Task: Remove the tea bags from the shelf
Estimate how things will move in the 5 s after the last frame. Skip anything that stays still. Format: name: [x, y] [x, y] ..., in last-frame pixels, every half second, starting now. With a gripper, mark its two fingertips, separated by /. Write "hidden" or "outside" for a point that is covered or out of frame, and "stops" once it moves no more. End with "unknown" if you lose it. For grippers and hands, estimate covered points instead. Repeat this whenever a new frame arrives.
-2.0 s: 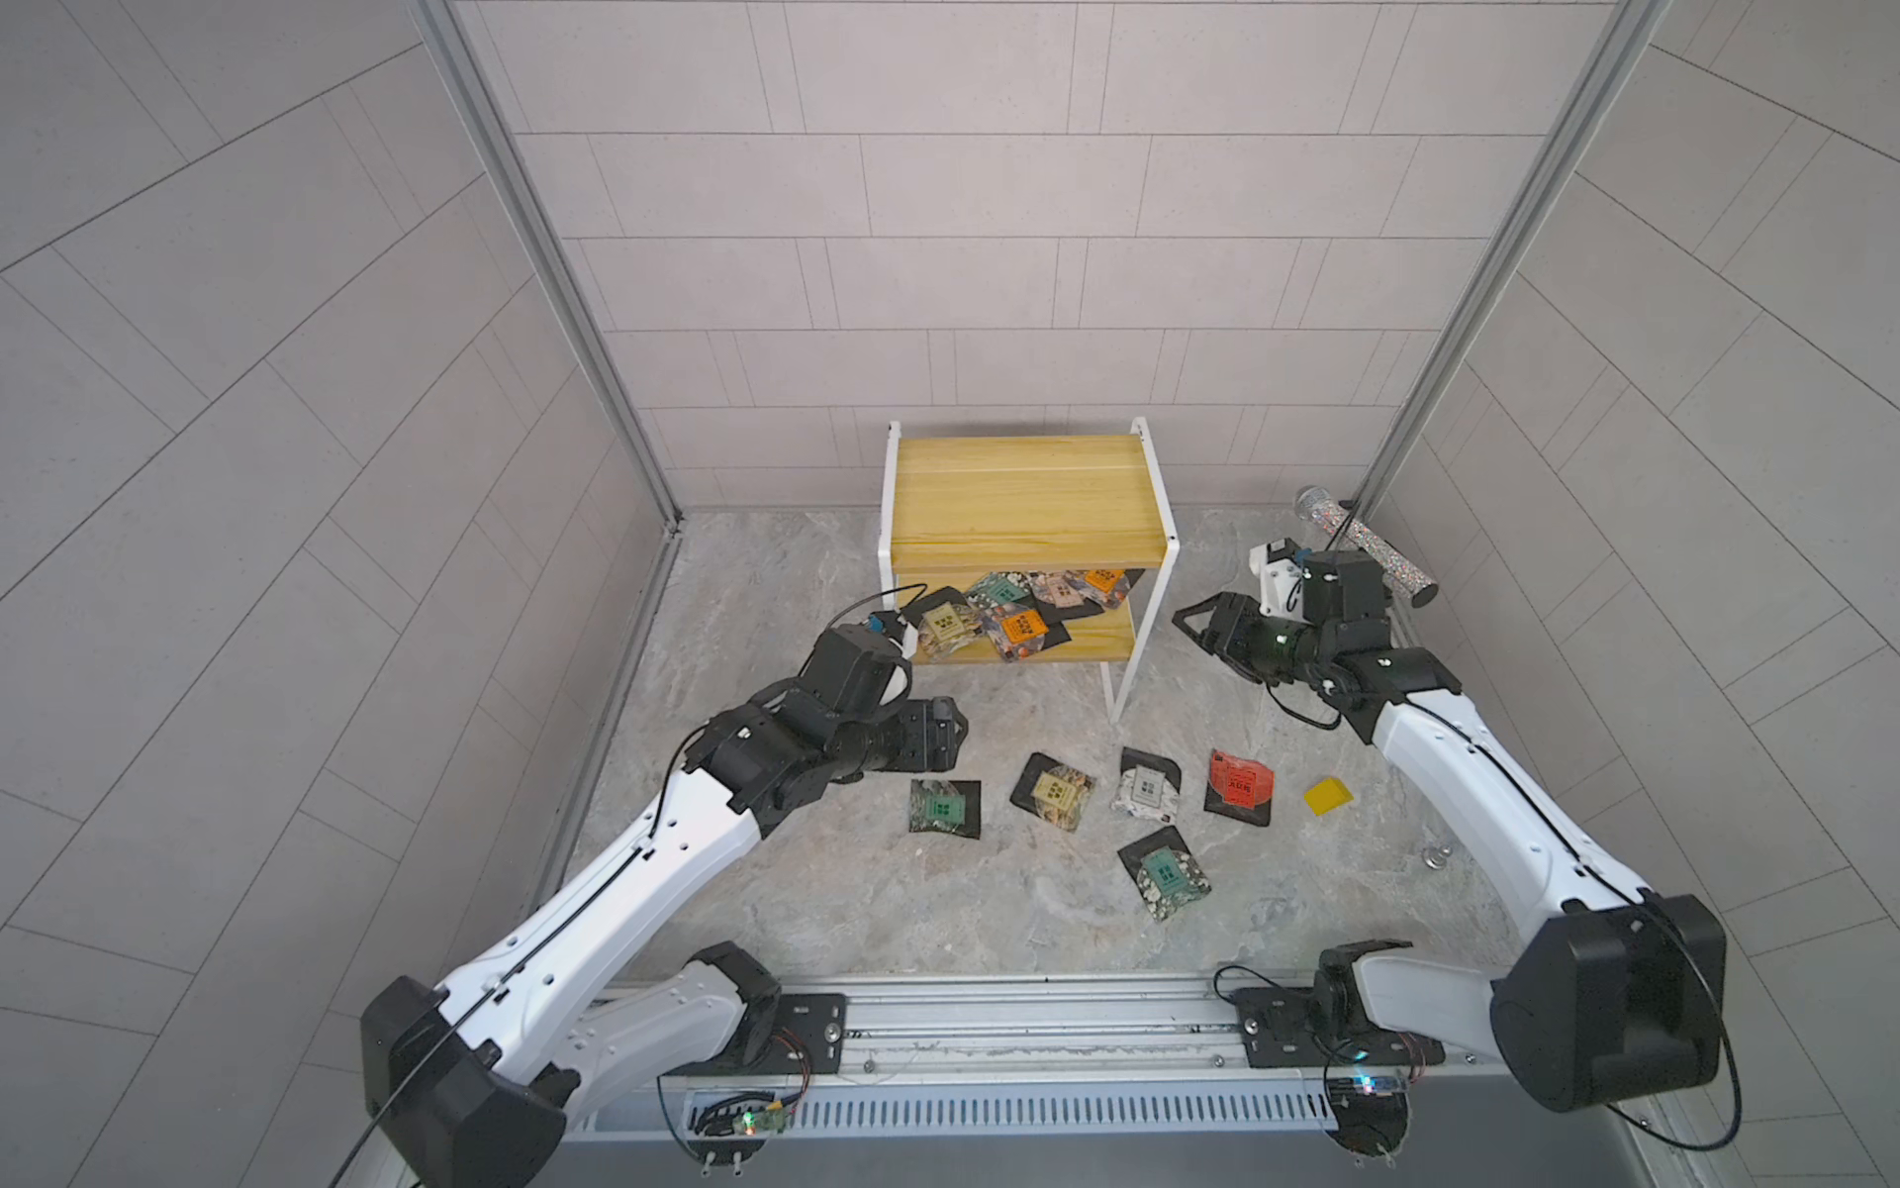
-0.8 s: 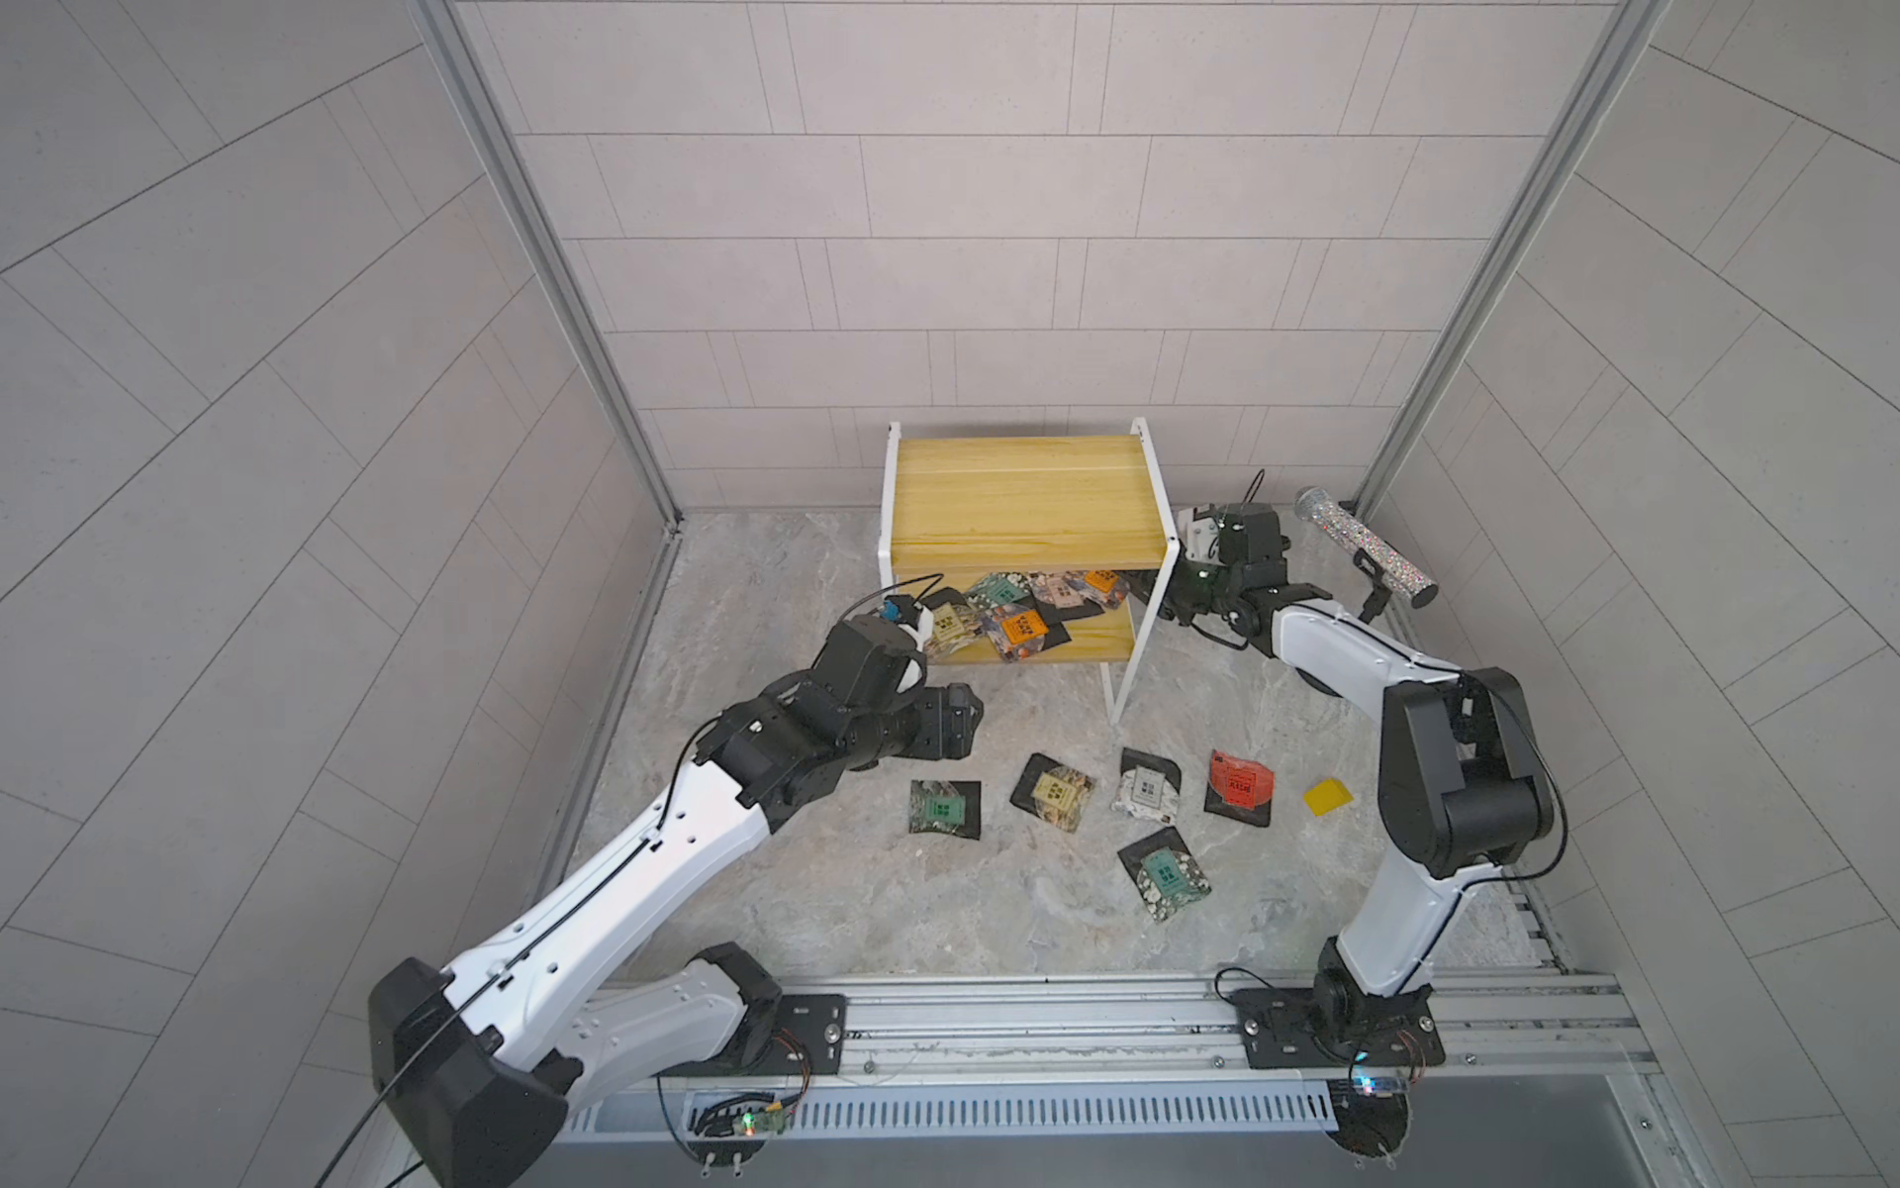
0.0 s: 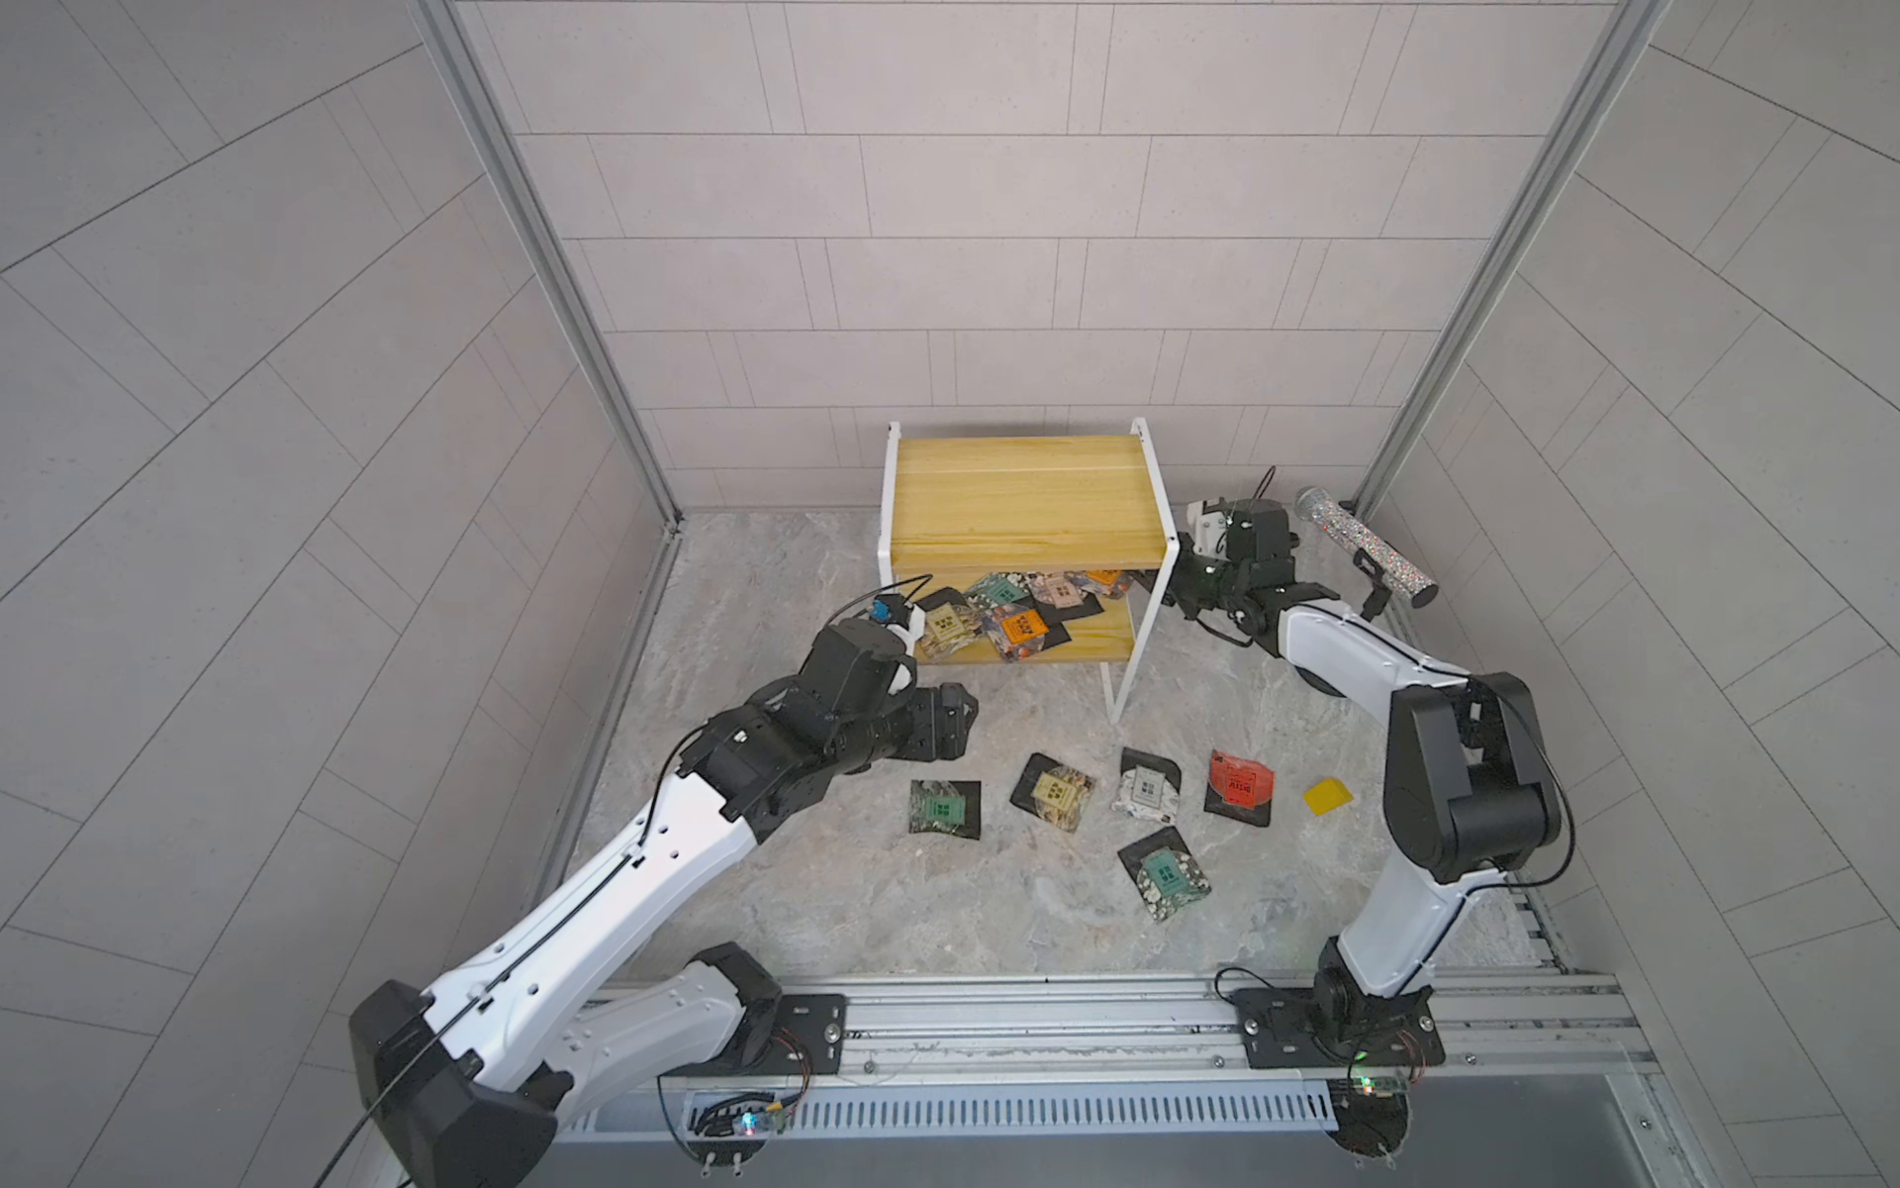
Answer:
orange-label tea bag: [1107, 579] [1134, 576] [1211, 604] [1235, 666] [1233, 694] [1224, 701] [1220, 704] [1220, 704] [1220, 704] [1220, 704] hidden
left gripper: [977, 704]/[968, 731] [977, 704]/[968, 731] [980, 713]/[971, 737] [979, 720]/[970, 743] [976, 722]/[967, 745] [974, 722]/[965, 745] [974, 722]/[965, 745] [968, 722]/[961, 745] [949, 717]/[944, 742] [920, 707]/[917, 737] [910, 708]/[907, 740]
right gripper: [1134, 570]/[1134, 579] [1170, 555]/[1170, 564] [1238, 590]/[1238, 599] [1261, 654]/[1261, 663] [1257, 684]/[1257, 693] [1254, 687]/[1254, 703] [1251, 678]/[1261, 702] [1241, 659]/[1261, 687] [1207, 653]/[1229, 689] [1147, 676]/[1173, 724] [1091, 698]/[1131, 747]

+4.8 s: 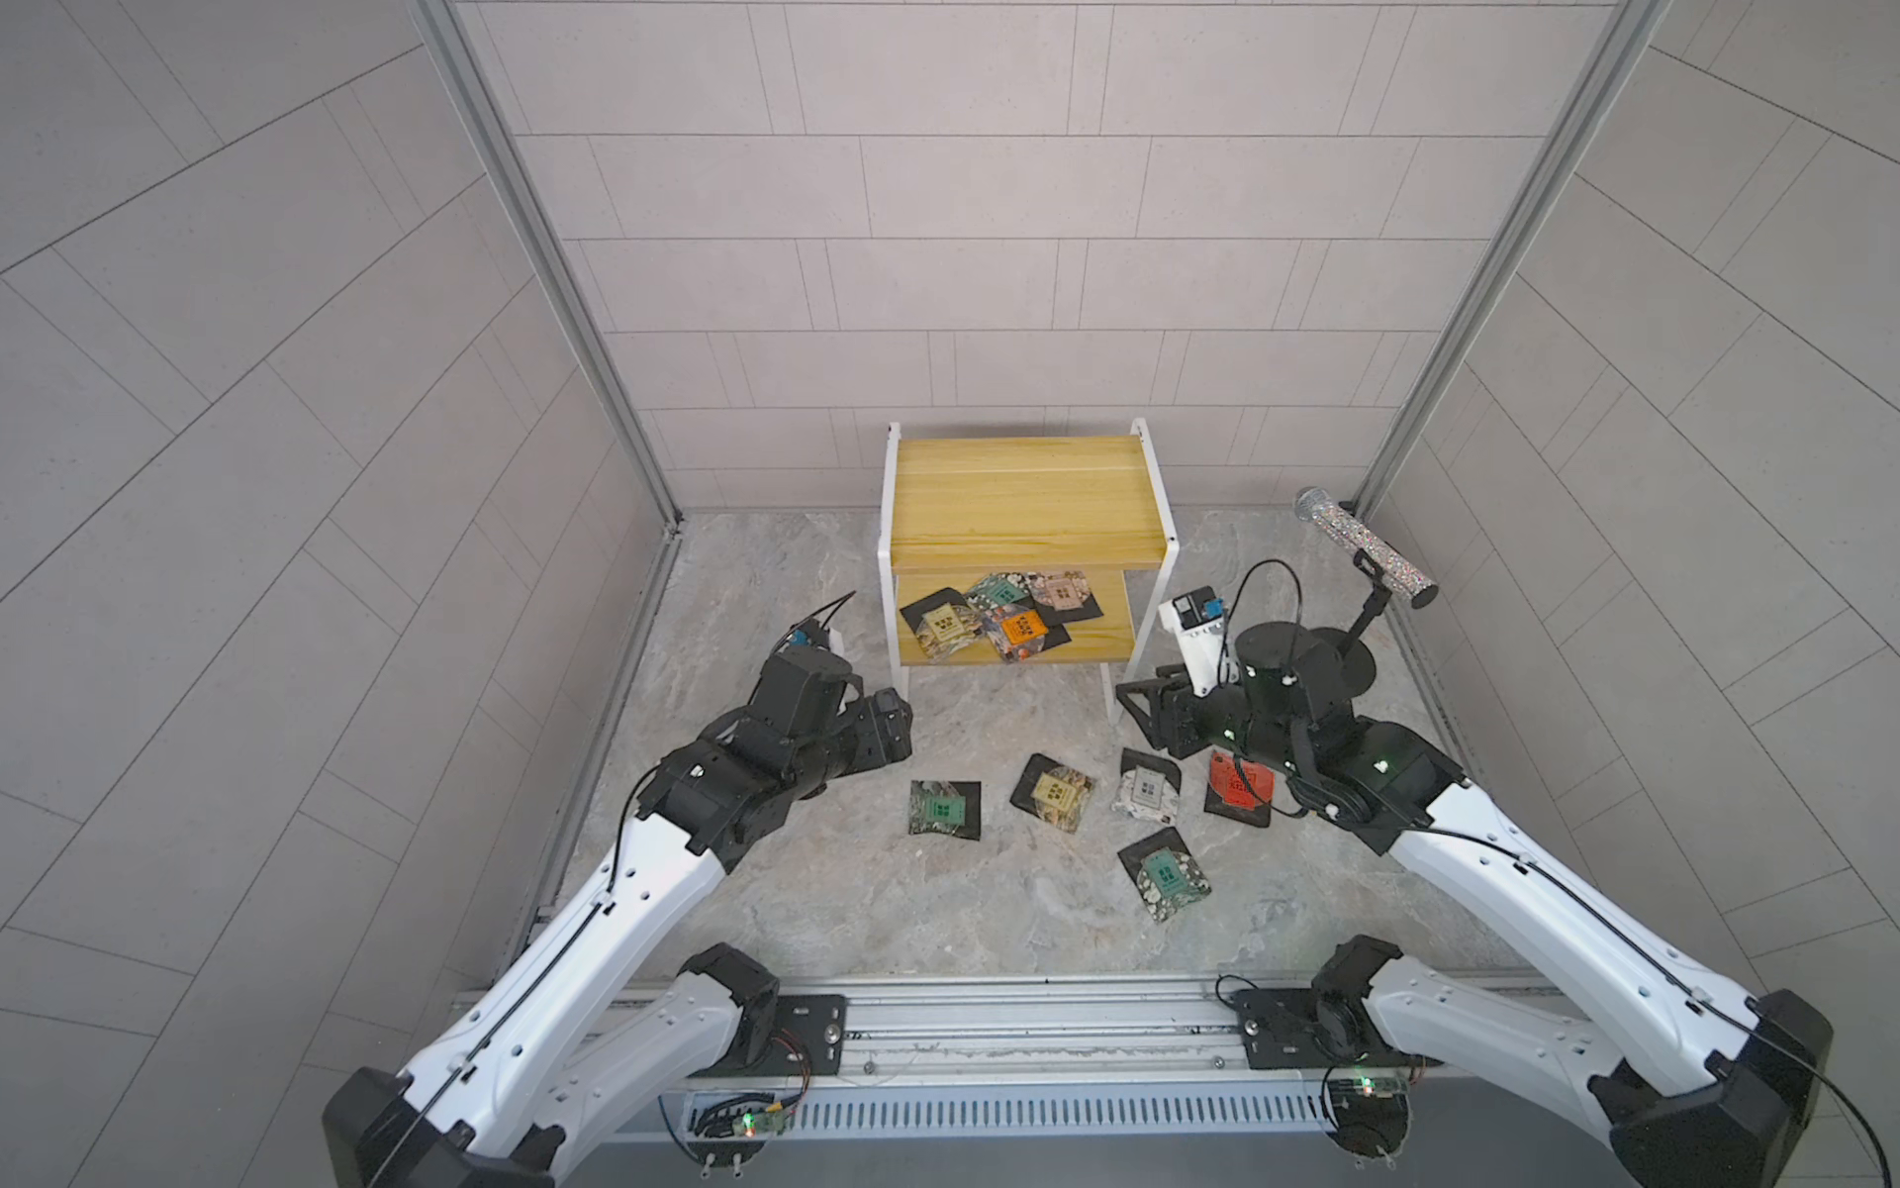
orange-label tea bag: [1024, 630] [1024, 630] [1024, 630] [1024, 627] [1027, 624] [1027, 626] [1025, 630] [1022, 634] [1018, 638] [1034, 708] [1048, 789]
right gripper: [1116, 689]/[1149, 740] [1052, 711]/[1104, 759] [1020, 713]/[1054, 735] [1010, 663]/[1026, 684] [1026, 645]/[1032, 655] [1029, 644]/[1035, 653] [1033, 646]/[1038, 655] [1036, 648]/[1040, 657] [1039, 650]/[1042, 659] [1054, 718]/[1057, 727] [1068, 798]/[1071, 806]

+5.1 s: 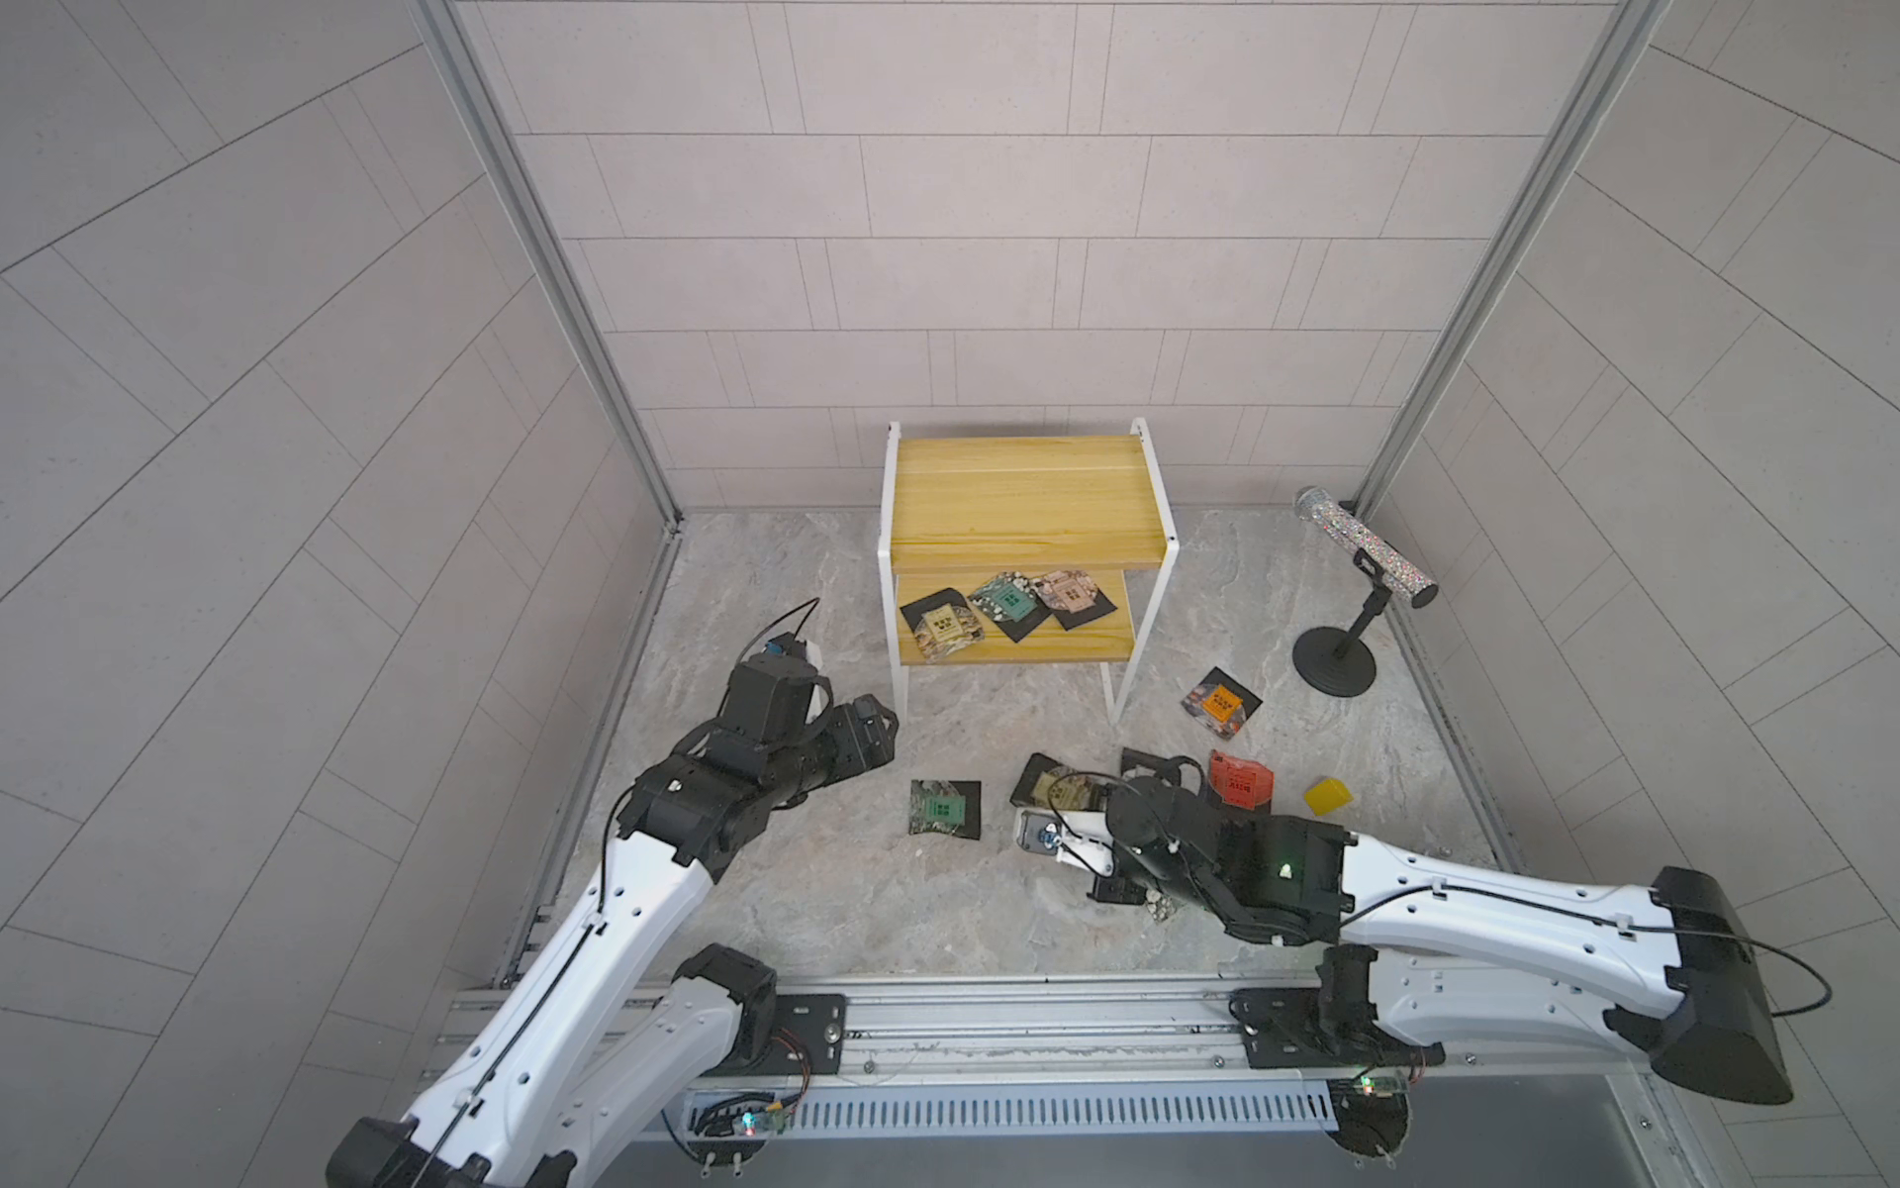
orange-label tea bag: [1048, 814] [1043, 861] [1040, 882] stops
right gripper: [1066, 823]/[1069, 832] [1060, 874]/[1063, 883] [1052, 896]/[1056, 908] [1045, 895]/[1053, 920] [1031, 859]/[1053, 897] [1012, 791]/[1055, 821] [979, 748]/[1017, 772] [946, 696]/[978, 719] [939, 643]/[952, 665] [946, 638]/[952, 649] [957, 641]/[963, 650]

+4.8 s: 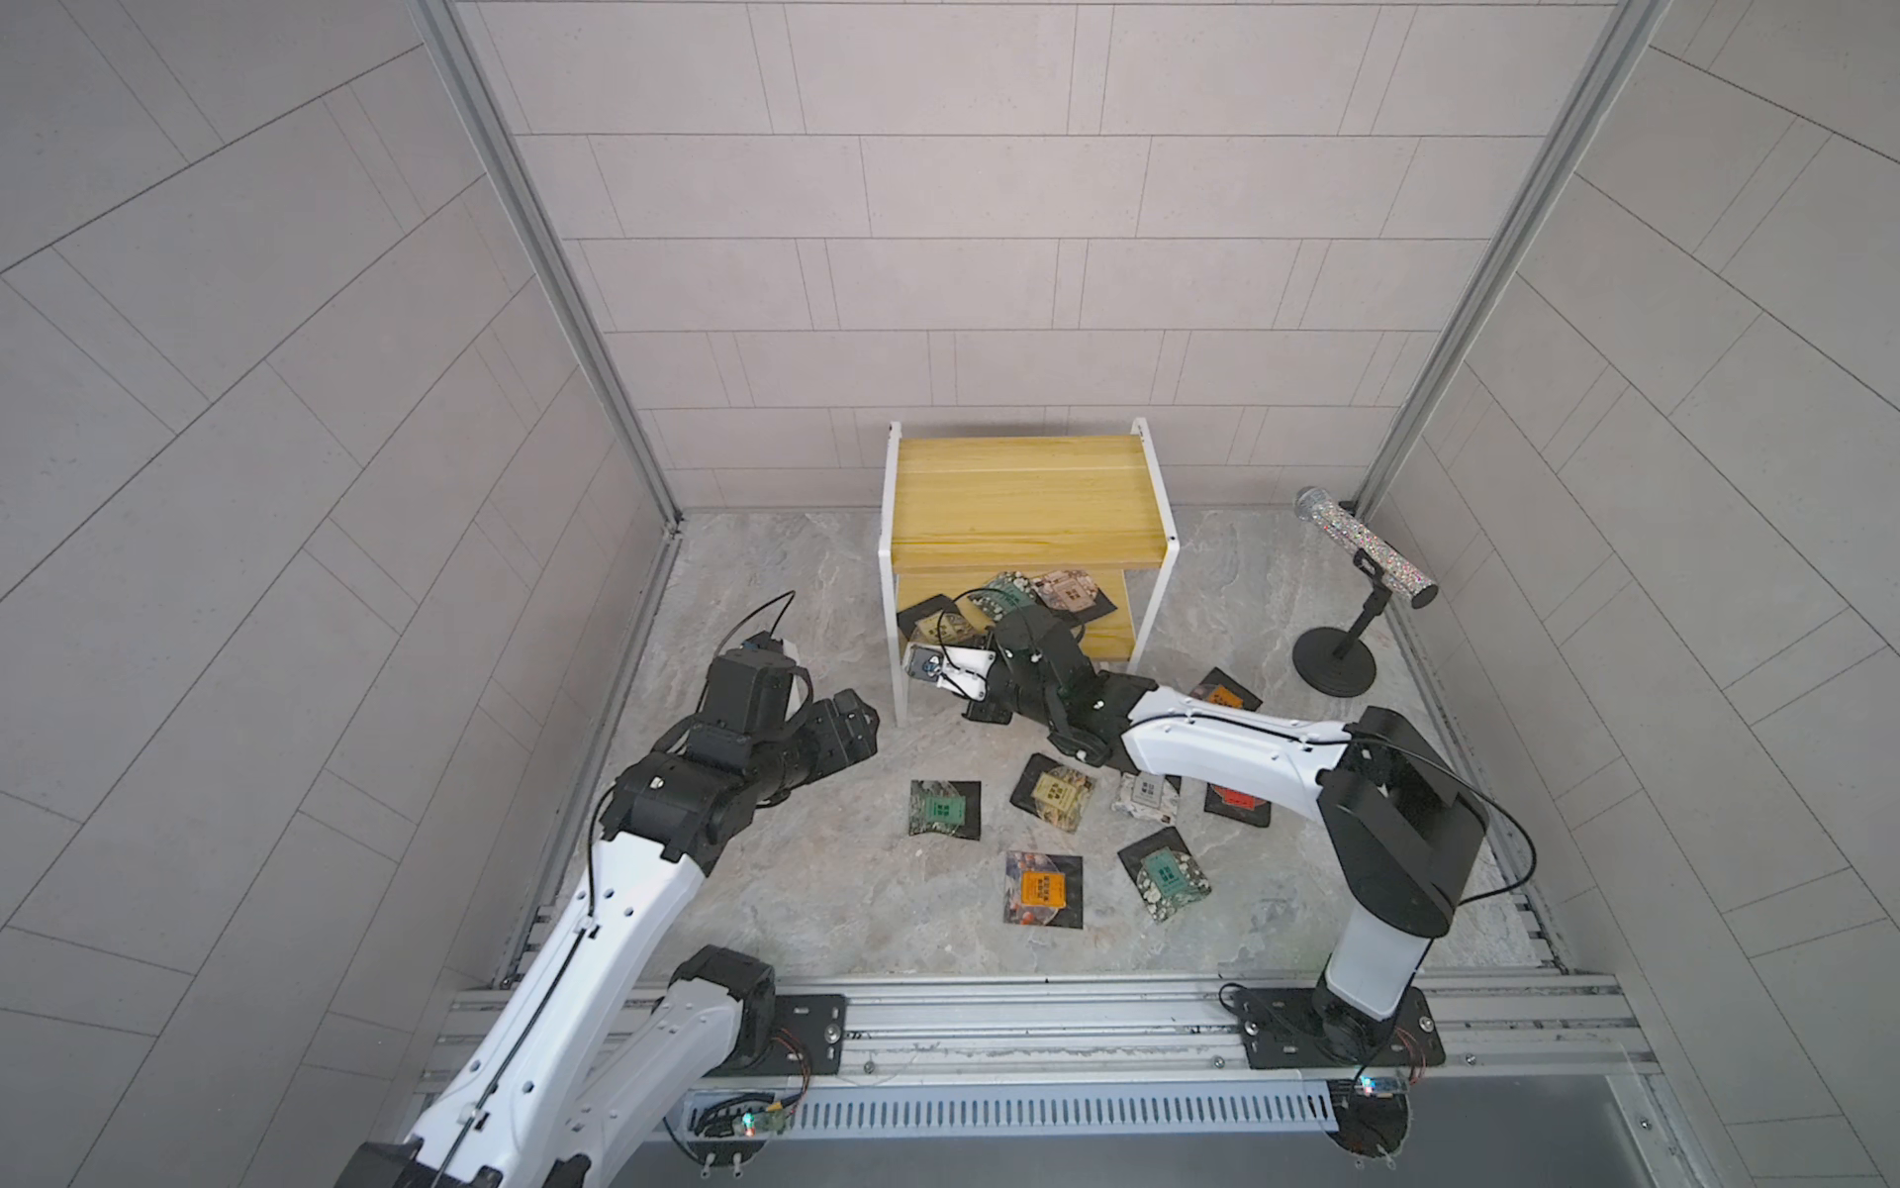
yellow-label tea bag: [938, 624] [955, 624] [961, 638] [962, 658] [941, 689] [926, 714] [916, 724] [880, 748] [868, 763] [860, 771] [852, 781]
left gripper: [876, 713]/[876, 742] [878, 713]/[876, 742] [883, 708]/[881, 738] [894, 695]/[889, 727] [906, 680]/[897, 712] [903, 683]/[895, 709] [888, 699]/[885, 708] [862, 717]/[857, 728] [859, 733]/[853, 742] [852, 747]/[844, 756] [840, 757]/[828, 772]
right gripper: [950, 642]/[956, 650] [970, 639]/[976, 648] [983, 650]/[987, 659] [986, 668]/[989, 677] [963, 702]/[966, 710] [944, 729]/[947, 738] [950, 732]/[955, 749] [992, 726]/[998, 767] [1043, 729]/[1042, 785] [1072, 726]/[1067, 788] [1081, 719]/[1075, 784]

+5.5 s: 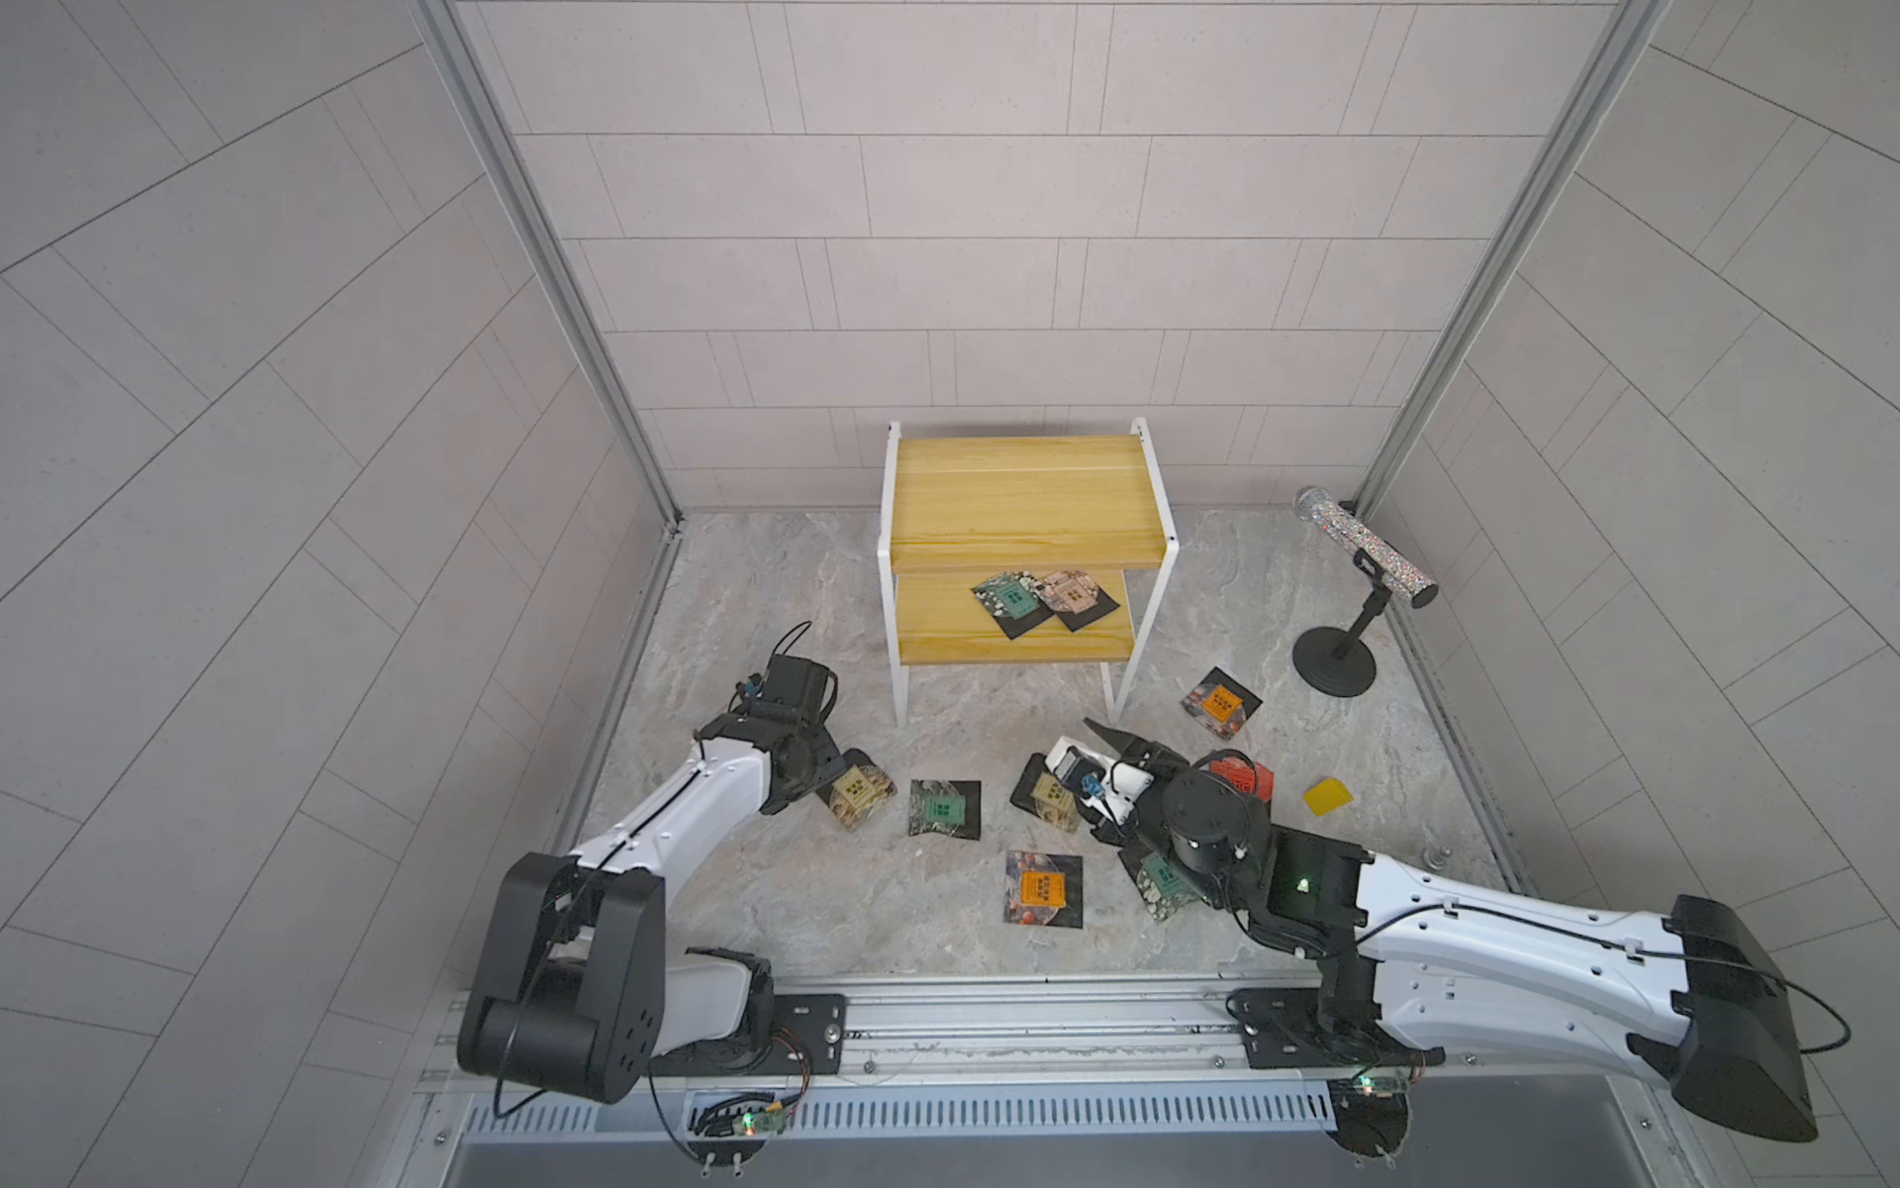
green-label tea bag: [1012, 603] [1012, 603] [1012, 603] [1012, 603] [1012, 603] [1014, 601] [1010, 611] [1004, 623] [997, 632] [988, 651] [978, 678]
left gripper: [837, 751]/[816, 787] [857, 707]/[858, 738] [889, 696]/[881, 725] [901, 697]/[887, 729] [897, 704]/[882, 739] [892, 711]/[879, 745] [891, 713]/[879, 745] [891, 713]/[879, 745] [891, 711]/[879, 743] [901, 704]/[885, 737] [918, 695]/[896, 727]
right gripper: [1084, 719]/[1075, 784] [1106, 687]/[1070, 747] [1075, 680]/[1057, 735] [1037, 678]/[1032, 719] [1016, 645]/[1015, 682] [1013, 623]/[1015, 643] [1018, 632]/[1021, 641] [1021, 641]/[1024, 650] [1019, 646]/[1022, 655] [1009, 663]/[1012, 672] [993, 688]/[996, 697]

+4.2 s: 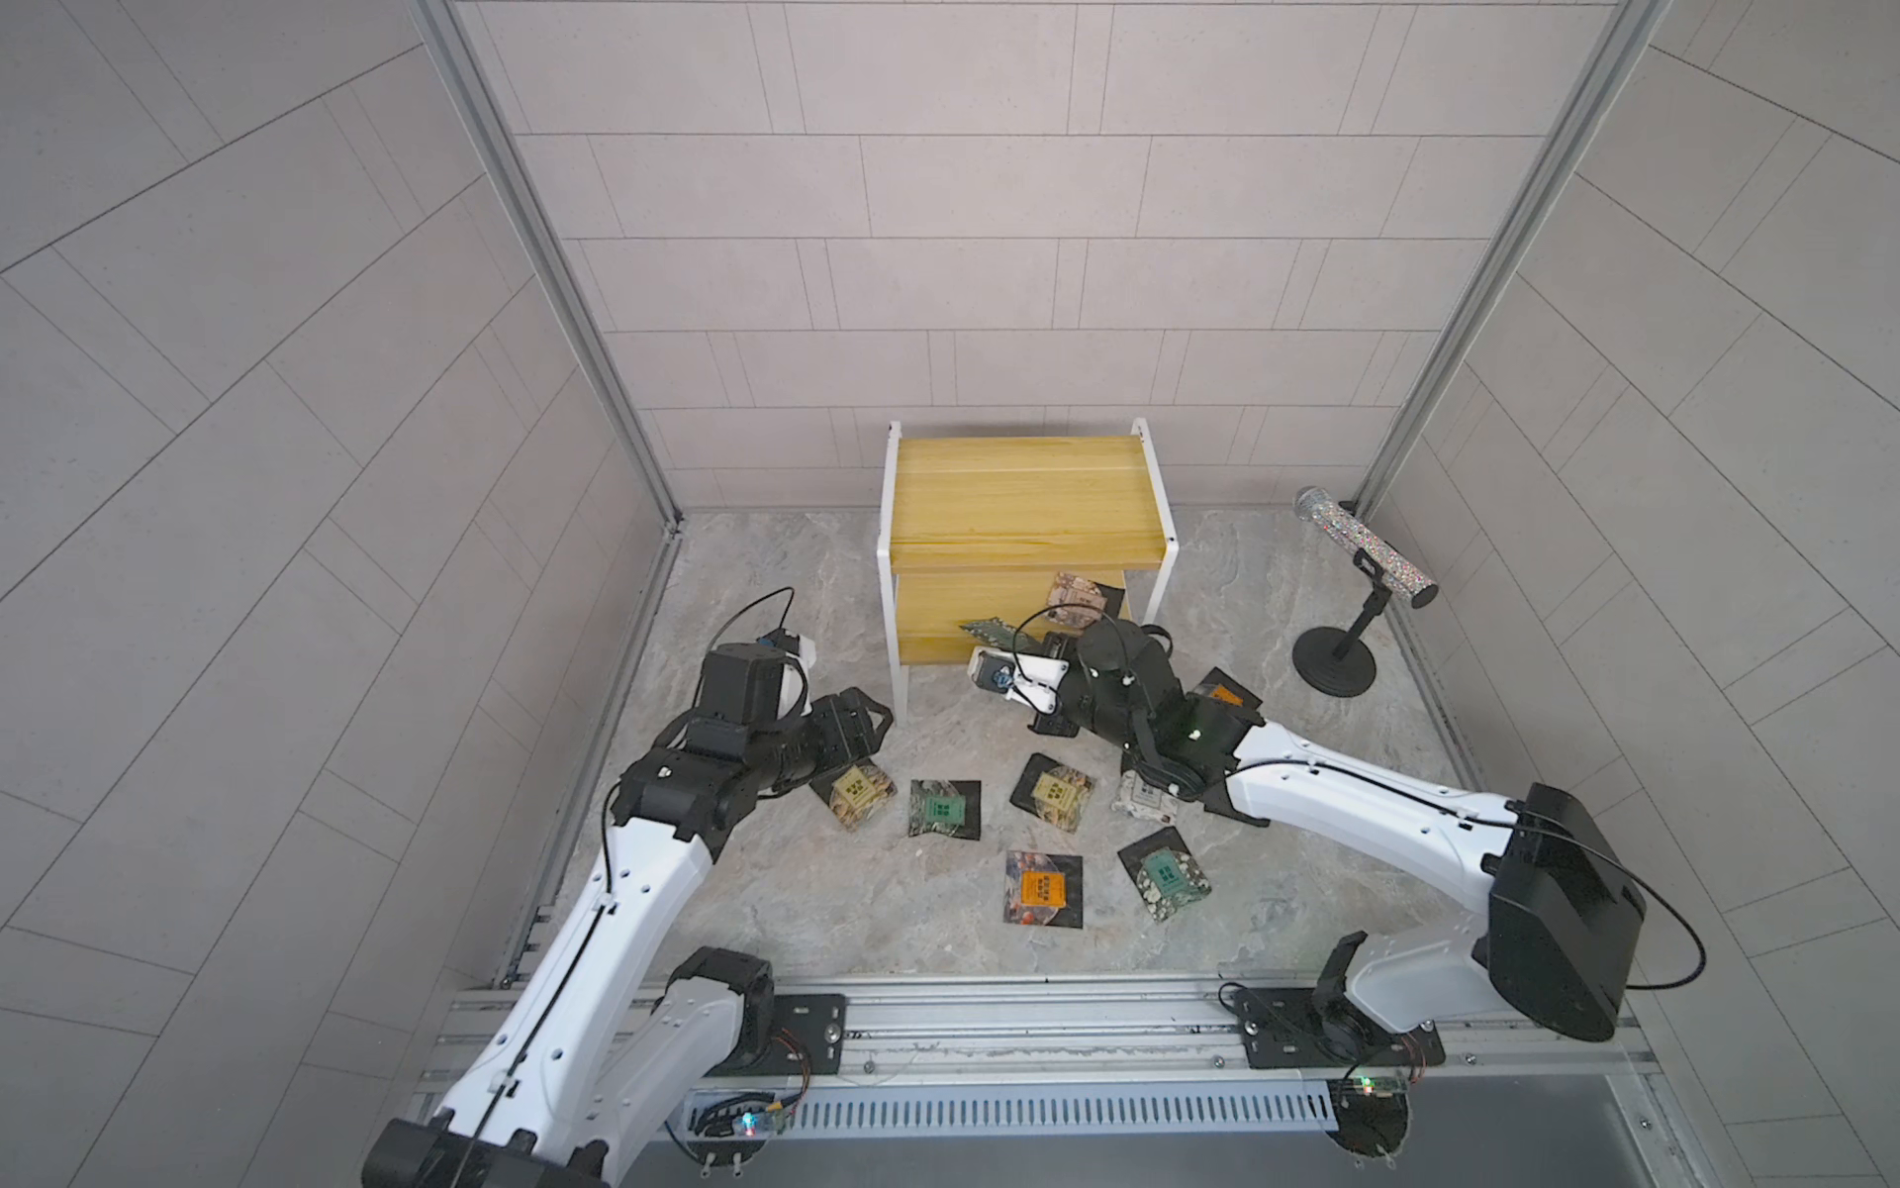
green-label tea bag: [994, 636] [984, 662] [973, 689] [964, 708] [958, 706] [914, 719] [823, 736] [769, 744] [755, 755] [750, 760] [757, 772]
left gripper: [891, 710]/[879, 742] [908, 700]/[889, 733] [925, 691]/[900, 723] [934, 685]/[911, 713] [918, 693]/[913, 705] [878, 706]/[872, 718] [800, 721]/[794, 732] [752, 726]/[745, 737] [740, 740]/[731, 750] [737, 742]/[720, 769] [755, 743]/[708, 823]
right gripper: [1018, 647]/[1021, 656] [1002, 673]/[1005, 682] [986, 698]/[990, 707] [972, 719]/[975, 728] [967, 723]/[971, 735] [991, 726]/[992, 751] [1050, 719]/[1042, 767] [1084, 722]/[1072, 781] [1088, 728]/[1077, 787] [1082, 727]/[1071, 786] [1089, 714]/[1073, 770]

